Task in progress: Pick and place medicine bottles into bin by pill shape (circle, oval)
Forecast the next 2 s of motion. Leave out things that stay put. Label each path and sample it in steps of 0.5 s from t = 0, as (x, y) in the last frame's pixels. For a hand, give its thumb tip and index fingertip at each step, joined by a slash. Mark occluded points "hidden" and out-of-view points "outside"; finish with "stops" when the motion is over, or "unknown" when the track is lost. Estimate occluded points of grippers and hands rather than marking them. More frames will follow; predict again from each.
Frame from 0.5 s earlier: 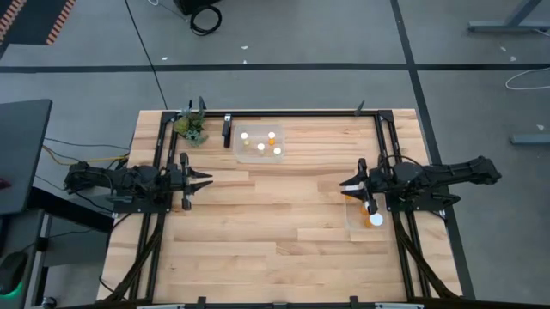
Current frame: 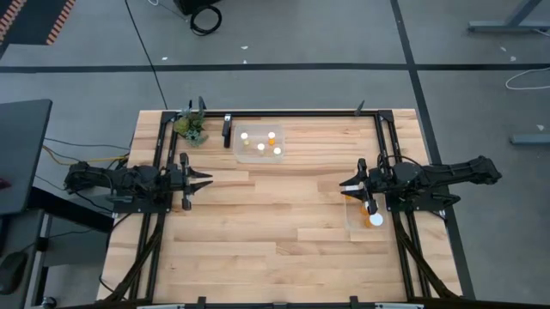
human hand: outside outside (0, 299)/(2, 274) (0, 282)/(2, 258) (0, 278)/(5, 255)

